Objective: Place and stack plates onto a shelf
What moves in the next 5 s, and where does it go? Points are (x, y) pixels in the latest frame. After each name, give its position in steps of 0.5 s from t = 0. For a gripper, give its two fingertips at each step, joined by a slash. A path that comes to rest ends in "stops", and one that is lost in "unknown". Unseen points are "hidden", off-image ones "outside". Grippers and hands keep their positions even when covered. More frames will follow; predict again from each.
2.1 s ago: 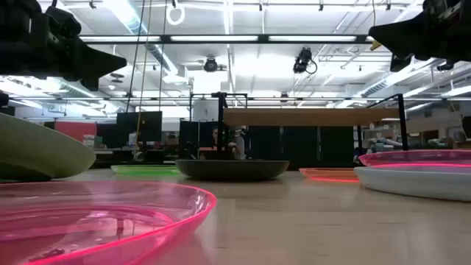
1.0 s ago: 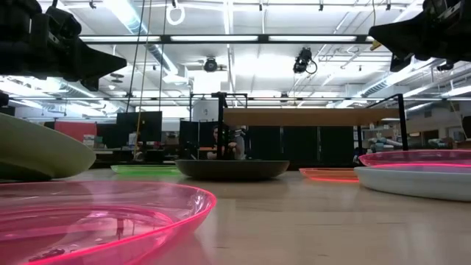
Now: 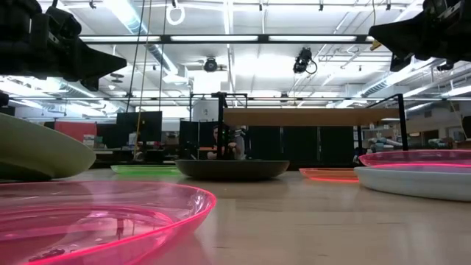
robot's right gripper: (369, 32)/(368, 33) (369, 32)/(368, 34) (371, 30)/(364, 40) (365, 34)/(362, 46) (365, 10)/(362, 25) (361, 23)/(365, 37) (370, 78)/(375, 87) (395, 113)/(403, 117) (404, 131)/(408, 133) (412, 146)/(414, 146) (413, 154)/(413, 154)

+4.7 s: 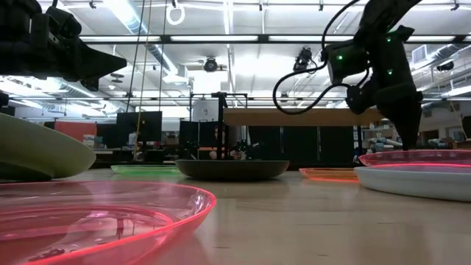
translucent pink plate: (430, 160) (430, 160) (430, 160) (456, 157) (461, 158) (459, 157) (445, 154) (437, 152) (429, 153) (403, 149) (369, 119)
translucent orange plate: (339, 174) (339, 174) (339, 174) (338, 174) (338, 174) (338, 174) (334, 174) (328, 174) stops
robot's right gripper: (411, 149)/(412, 149) (409, 158)/(409, 158) (416, 170)/(414, 169) (418, 172)/(416, 172) (420, 171)/(416, 172) (419, 171)/(415, 172) (417, 172)/(416, 172) (417, 172)/(417, 172) (423, 161)/(423, 161) (386, 128)/(386, 128) (361, 92)/(361, 92)

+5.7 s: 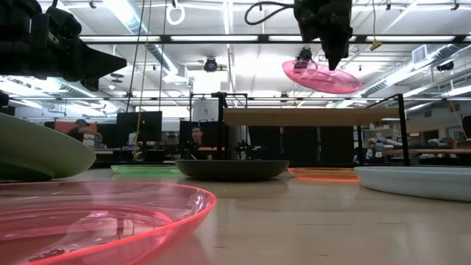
translucent pink plate: (322, 77) (328, 91) (338, 97) (340, 100) (343, 102) (347, 105) stops
robot's left gripper: (126, 64)/(126, 64) (126, 64)/(126, 64) (126, 64)/(126, 64) (126, 64)/(126, 64) (126, 64)/(126, 64) (126, 64)/(126, 64) (126, 64)/(126, 64) (126, 63)/(126, 62) (128, 65)/(126, 61) (125, 68)/(123, 59) (104, 83)/(105, 75)
robot's right gripper: (332, 69)/(332, 69) (344, 82)/(344, 82) (357, 87)/(357, 87) (359, 95)/(359, 95) (355, 95)/(356, 95) (352, 95)/(353, 96) (347, 95)/(351, 97) (347, 95)/(352, 97) (345, 94)/(351, 97) (336, 90)/(342, 94) (315, 81)/(318, 86)

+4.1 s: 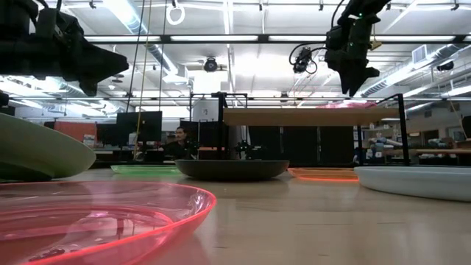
robot's left gripper: (128, 67)/(126, 61) (121, 74)/(119, 65) (96, 90)/(98, 82) (64, 116)/(65, 110) (39, 134)/(36, 131) (35, 150)/(31, 148) (32, 167)/(26, 167) (23, 177)/(16, 177) (21, 177)/(17, 177) (19, 176)/(16, 176) (15, 175)/(14, 175)
robot's right gripper: (343, 93)/(350, 96) (332, 89)/(337, 93) (313, 79)/(315, 84) (300, 67)/(300, 73) (293, 55)/(290, 61) (287, 40)/(283, 48) (289, 30)/(283, 39) (291, 28)/(284, 37) (290, 28)/(284, 37) (294, 30)/(287, 39) (297, 31)/(290, 40)

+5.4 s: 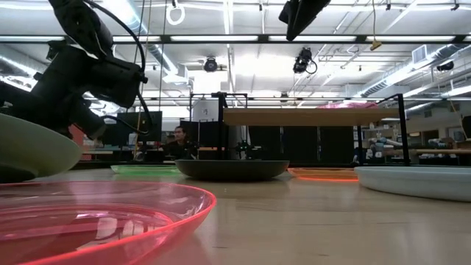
pale green plate: (7, 147) (21, 166) (43, 141) (105, 40) (147, 49) (189, 57) (220, 56) (229, 47) (233, 47) (238, 48) (242, 50)
robot's left gripper: (6, 174)/(5, 174) (30, 159)/(29, 159) (66, 136)/(66, 135) (137, 78)/(137, 78) (182, 68)/(182, 68) (183, 75)/(184, 75) (193, 67)/(194, 66) (201, 58)/(201, 57) (203, 56)/(203, 56) (205, 54)/(206, 53) (206, 54)/(207, 52)
robot's right gripper: (297, 31)/(290, 40) (300, 32)/(293, 41) (306, 37)/(299, 45) (314, 36)/(308, 44) (295, 40)/(294, 45) (255, 28)/(260, 33) (245, 15)/(251, 20) (251, 20)/(257, 23) (258, 25)/(261, 27) (262, 28)/(262, 28) (267, 34)/(267, 34)

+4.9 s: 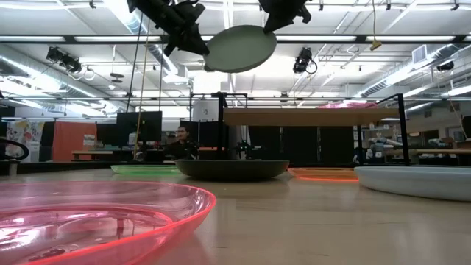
pale green plate: (240, 49) (249, 52) (262, 66) (268, 80) (268, 90) (268, 99) stops
robot's left gripper: (206, 54)/(207, 53) (203, 56)/(207, 53) (203, 56)/(208, 52) (203, 56)/(208, 52) (203, 56)/(208, 52) (203, 56)/(208, 52) (203, 56)/(208, 52) (203, 56)/(208, 52) (202, 58)/(206, 54) (194, 67)/(197, 65) (175, 115)/(178, 113)
robot's right gripper: (265, 32)/(265, 32) (273, 41)/(273, 41) (286, 58)/(286, 58) (289, 77)/(289, 78) (287, 92)/(288, 92) (288, 94)/(289, 94) (288, 94)/(290, 94) (287, 94)/(291, 95) (286, 94)/(292, 95) (288, 75)/(294, 77) (305, 55)/(310, 59)

